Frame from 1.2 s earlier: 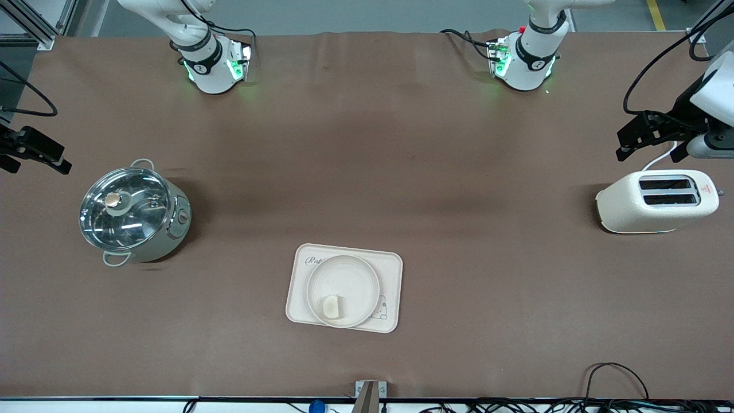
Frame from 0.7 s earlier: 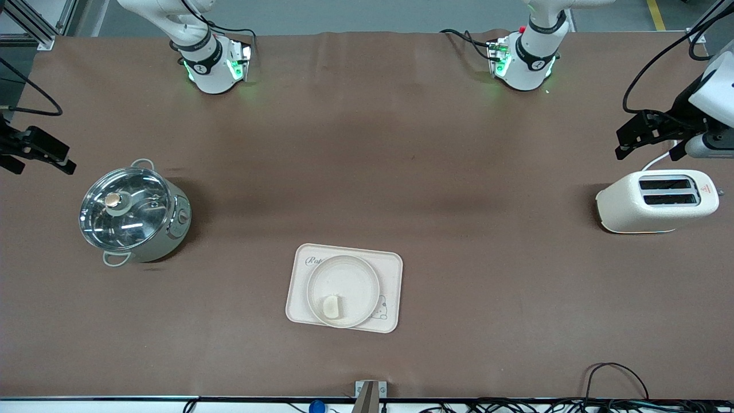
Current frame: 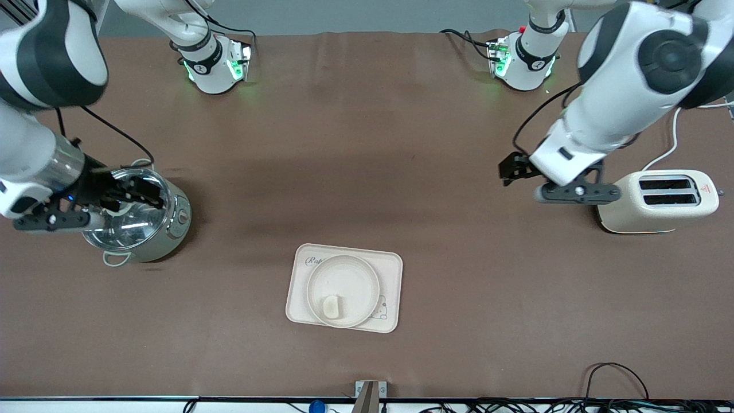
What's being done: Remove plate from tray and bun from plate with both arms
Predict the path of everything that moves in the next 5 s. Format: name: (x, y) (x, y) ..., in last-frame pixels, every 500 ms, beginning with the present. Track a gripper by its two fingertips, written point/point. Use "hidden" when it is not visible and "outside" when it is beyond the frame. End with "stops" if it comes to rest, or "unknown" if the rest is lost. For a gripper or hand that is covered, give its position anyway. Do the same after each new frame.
round cream plate: (343, 290) (343, 290) (343, 290) (343, 290) (343, 290) (343, 290) (345, 290) (353, 269) (361, 227) (361, 203) (360, 200)
small pale bun: (331, 306) (331, 306) (331, 306) (331, 306) (331, 306) (331, 306) (333, 306) (342, 286) (351, 243) (352, 218) (350, 213)
robot's left gripper: (507, 182)/(550, 183) (472, 172)/(515, 174) (478, 162)/(522, 163) (479, 163)/(523, 164) (486, 166)/(530, 166) (486, 166)/(530, 166) (486, 166)/(530, 166) (486, 166)/(530, 166) (486, 166)/(530, 166) (486, 166)/(531, 165) (444, 176)/(484, 171)
robot's right gripper: (119, 207)/(159, 205) (207, 249)/(241, 253) (281, 263)/(309, 269) (300, 278)/(321, 282) (303, 282)/(315, 284) (306, 285)/(312, 286) (308, 288)/(310, 288) (313, 267)/(315, 267) (330, 220)/(331, 220) (327, 197)/(330, 197) (316, 185)/(338, 187)

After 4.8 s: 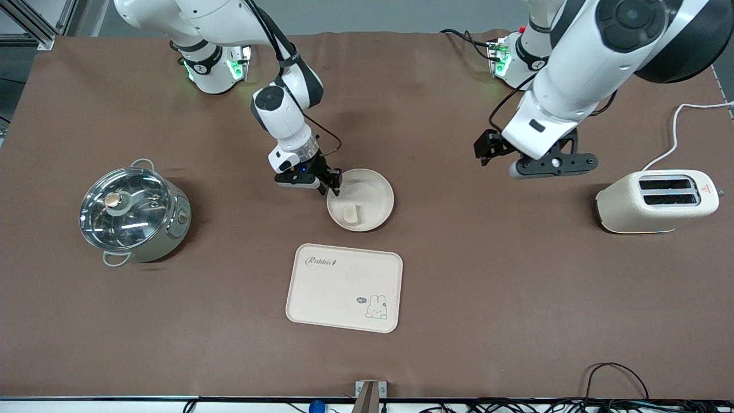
small pale bun: (350, 213) (350, 213) (350, 213) (350, 213) (350, 214) (352, 218) hidden hidden (501, 271) stops
robot's left gripper: (483, 162)/(526, 159) (393, 190)/(429, 186) (348, 206)/(380, 205) (341, 206)/(370, 206) (342, 208)/(359, 207) (347, 210)/(349, 210) (394, 239)/(397, 239) (496, 265)/(498, 265) (491, 265)/(508, 267) (511, 261)/(548, 264) (559, 221)/(605, 221)
robot's right gripper: (324, 193)/(336, 194) (267, 178)/(296, 181) (111, 174)/(146, 178) (14, 154)/(63, 156) (12, 151)/(63, 150) outside/(50, 147) stops

